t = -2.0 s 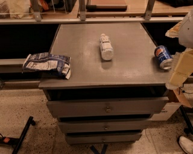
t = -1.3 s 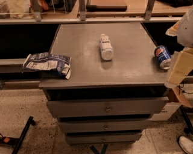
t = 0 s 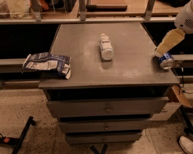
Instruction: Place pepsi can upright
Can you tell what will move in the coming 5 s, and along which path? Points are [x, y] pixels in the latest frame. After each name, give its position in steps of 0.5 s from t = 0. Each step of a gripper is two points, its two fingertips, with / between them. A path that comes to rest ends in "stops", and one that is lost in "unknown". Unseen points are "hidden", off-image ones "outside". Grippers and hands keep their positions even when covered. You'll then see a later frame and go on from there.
blue pepsi can: [165, 57] [165, 57] [165, 57] [165, 57] [165, 57] [164, 58] [164, 60] [162, 58] [160, 54] [155, 49] [150, 46]
white gripper with yellow fingers: [157, 54]/[178, 23] [156, 53]/[181, 26] [153, 54]/[181, 32] [148, 56]/[179, 38] [143, 57]/[177, 45] [144, 59]/[173, 48] [149, 59]/[165, 53] [148, 58]/[161, 52] [146, 54]/[157, 47] [142, 50]/[151, 41] [139, 46]/[147, 37]

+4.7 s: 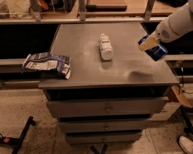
blue pepsi can: [153, 48] [149, 45] [146, 45] [143, 46] [142, 47] [140, 48] [139, 49] [139, 50] [140, 51] [140, 52] [141, 53]
white gripper with yellow fingers: [140, 48]/[149, 39] [138, 45]/[145, 35] [138, 46]/[144, 34] [138, 48]/[143, 35] [136, 48]/[142, 36] [136, 47]/[142, 37] [136, 47]/[142, 38] [137, 47]/[142, 39] [138, 48]/[143, 41] [138, 50]/[144, 42] [142, 57]/[144, 39]

